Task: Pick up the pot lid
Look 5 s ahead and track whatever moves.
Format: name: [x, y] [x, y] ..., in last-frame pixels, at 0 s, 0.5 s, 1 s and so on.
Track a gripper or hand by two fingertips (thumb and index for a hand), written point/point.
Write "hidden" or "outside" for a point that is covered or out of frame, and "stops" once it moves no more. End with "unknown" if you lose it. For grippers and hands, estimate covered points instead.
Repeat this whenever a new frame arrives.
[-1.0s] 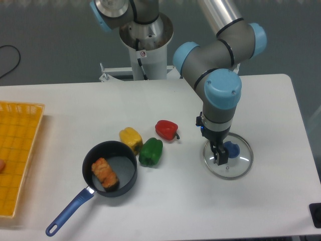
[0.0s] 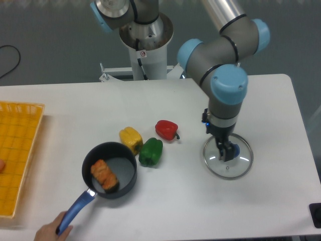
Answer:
dark saucepan with blue handle: [105, 175] [140, 196] [145, 191] stops
orange-brown piece of bread: [104, 175] [138, 194] [143, 189] stops
human hand: [64, 213]/[71, 227] [94, 227]/[100, 240] [95, 218]/[92, 235] outside outside outside outside outside outside outside outside
gripper: [221, 158]/[210, 133] [246, 145]/[232, 122] [241, 150]/[229, 126] [235, 156]/[226, 132] [236, 160]/[227, 136] [235, 161]/[227, 138] [235, 162]/[226, 138] [234, 162]/[227, 140] [234, 161]/[227, 142] [233, 159]/[228, 144] [232, 158]/[228, 145]

